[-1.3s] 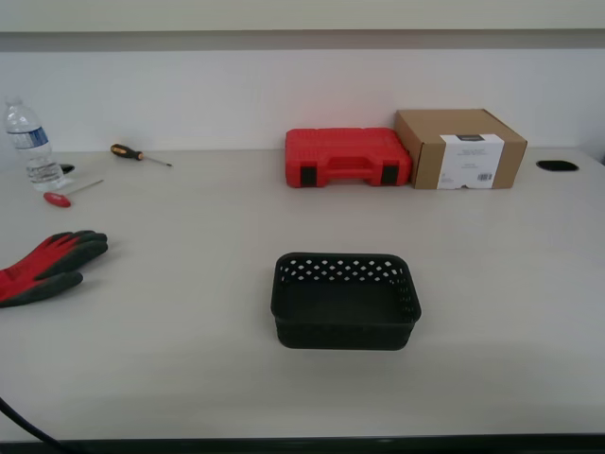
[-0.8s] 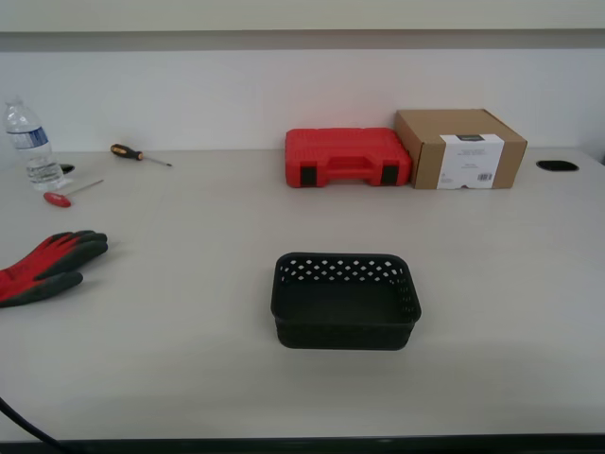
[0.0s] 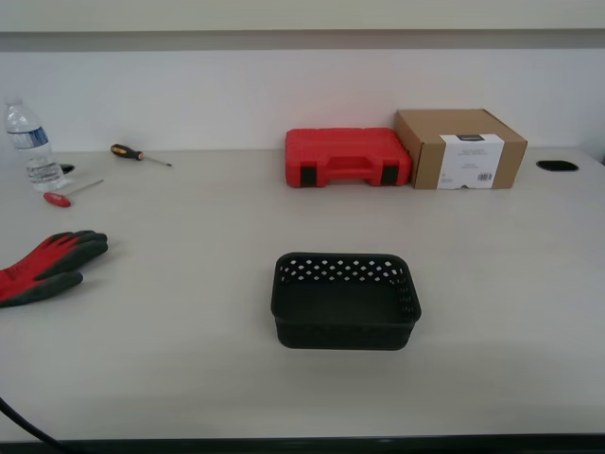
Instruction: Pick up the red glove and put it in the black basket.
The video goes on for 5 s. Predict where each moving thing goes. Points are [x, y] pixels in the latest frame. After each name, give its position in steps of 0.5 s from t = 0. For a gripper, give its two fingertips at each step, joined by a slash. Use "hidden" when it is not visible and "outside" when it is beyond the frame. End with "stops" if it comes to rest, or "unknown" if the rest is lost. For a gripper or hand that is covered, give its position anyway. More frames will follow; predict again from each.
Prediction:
red and black work glove: [43, 270] [43, 270] [43, 270] [43, 270] [43, 270] [42, 272] [41, 271] [46, 259] [50, 246] [102, 214] [177, 173]
robot's left gripper: outside outside [40, 56]/[73, 59] [78, 212]/[109, 214] [50, 223]/[102, 226] [17, 222]/[70, 221] [60, 306]/[89, 301] [75, 304]/[91, 300] [90, 281]/[91, 281] [93, 200]/[93, 200] [184, 168]/[185, 168]

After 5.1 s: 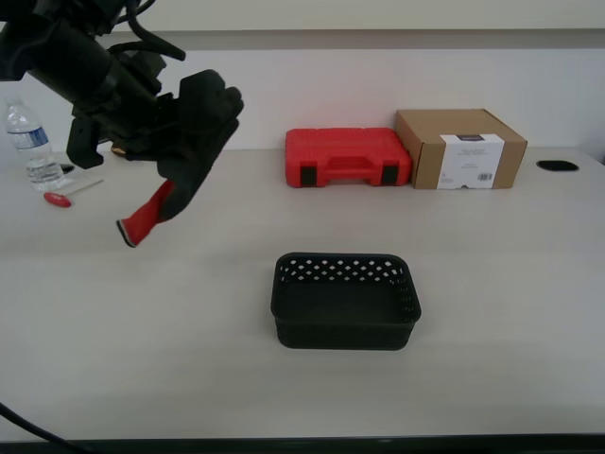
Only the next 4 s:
red and black work glove: [187, 167] [285, 157] [346, 208] [367, 257] [380, 287] stops
robot's left gripper: [197, 164]/[198, 164] [296, 158]/[296, 158] [358, 211]/[358, 211] [343, 198]/[379, 195] [320, 200]/[359, 200] [278, 179]/[336, 181] [272, 80]/[305, 82] [262, 52]/[269, 53] [253, 47]/[262, 55]

